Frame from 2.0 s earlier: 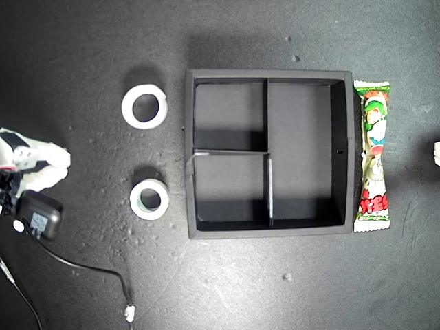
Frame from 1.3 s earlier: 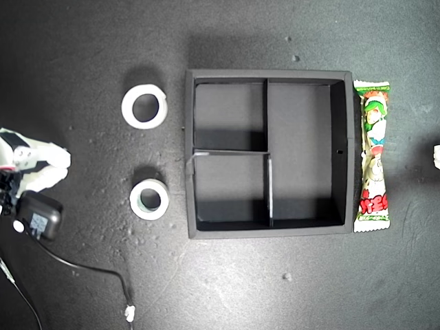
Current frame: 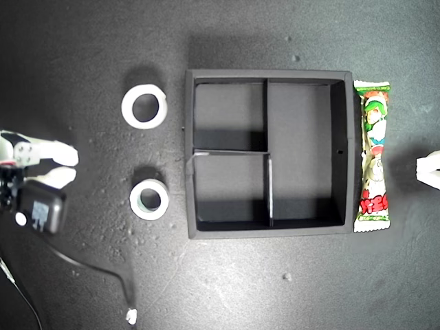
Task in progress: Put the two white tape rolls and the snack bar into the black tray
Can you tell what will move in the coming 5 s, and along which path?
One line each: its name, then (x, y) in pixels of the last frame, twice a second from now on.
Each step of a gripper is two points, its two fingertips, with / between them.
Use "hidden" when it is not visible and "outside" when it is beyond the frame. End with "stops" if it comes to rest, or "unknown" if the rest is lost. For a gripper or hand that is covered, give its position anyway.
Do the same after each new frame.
thin white tape roll: (144, 107) (144, 107) (144, 107) (144, 107) (169, 105) (201, 104) (226, 110) (230, 114) stops
snack bar in colourful wrapper: (373, 156) (373, 156) (373, 156) (373, 156) (373, 156) (373, 156) (373, 156) (373, 156) (373, 156) (377, 155) (397, 152)
left gripper: (77, 157)/(75, 174) (115, 115)/(104, 154) (142, 106)/(123, 141) (151, 105)/(133, 133) (175, 106)/(160, 130) (205, 107)/(190, 128) (235, 99)/(211, 129) (202, 86)/(177, 125) (135, 119)/(117, 160) (147, 187)/(129, 218) (155, 200)/(136, 228)
right gripper: (417, 164)/(417, 175) (412, 162)/(411, 177) (412, 170)/(411, 184) (412, 171)/(411, 186) (417, 169)/(416, 183) (423, 167)/(422, 179) (428, 158)/(428, 170) (425, 148)/(430, 166) (390, 155)/(409, 173) (364, 144)/(390, 163) (386, 138)/(401, 150)

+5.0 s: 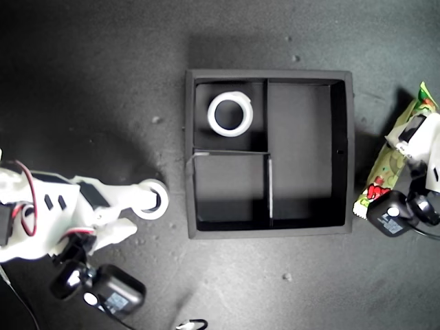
wide white tape roll: (149, 199) (149, 199) (140, 192) (188, 200) (219, 192) (228, 190) (232, 192) (234, 195) stops
snack bar in colourful wrapper: (397, 152) (418, 164) (400, 174) (347, 154) (326, 147) (328, 146) (319, 144) (304, 142) (291, 141) stops
left gripper: (155, 200)/(136, 228) (157, 201)/(137, 228) (142, 195)/(137, 212) (189, 202)/(181, 223) (221, 192)/(210, 215) (236, 185)/(216, 214) (204, 177)/(185, 205) (141, 167)/(130, 187) (89, 158)/(85, 173) (82, 155)/(78, 170) (75, 153)/(71, 167)
right gripper: (386, 138)/(401, 150) (414, 133)/(421, 154) (381, 158)/(411, 176) (328, 145)/(358, 161) (307, 141)/(336, 157) (308, 139)/(338, 155) (332, 138)/(355, 152) (371, 137)/(383, 150) (404, 136)/(407, 148) (417, 136)/(418, 148) (429, 136)/(429, 147)

